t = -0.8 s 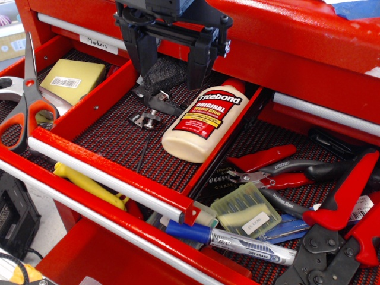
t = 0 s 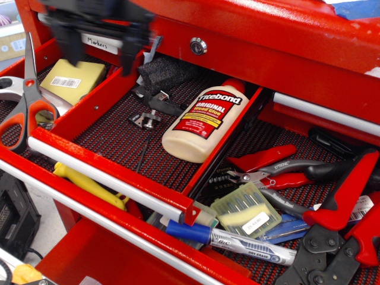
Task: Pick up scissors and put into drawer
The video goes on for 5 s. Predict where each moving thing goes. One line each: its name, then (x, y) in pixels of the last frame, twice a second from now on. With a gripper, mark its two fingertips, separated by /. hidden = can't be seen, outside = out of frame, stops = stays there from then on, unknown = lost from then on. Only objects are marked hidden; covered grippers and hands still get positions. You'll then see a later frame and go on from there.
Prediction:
orange and gray scissors: (28, 106) (28, 106) (28, 106) (27, 107) (26, 107) (17, 101) (6, 77) (16, 39) (112, 37) (178, 83) (199, 126)
black robot gripper: (74, 65)/(126, 75) (17, 76)/(64, 82) (9, 93)/(51, 95) (14, 99)/(47, 100) (18, 96)/(41, 97) (8, 86)/(28, 88) (2, 50)/(10, 51) (19, 19)/(28, 21) (128, 17)/(136, 30) (170, 21)/(185, 57) (160, 24)/(184, 76)

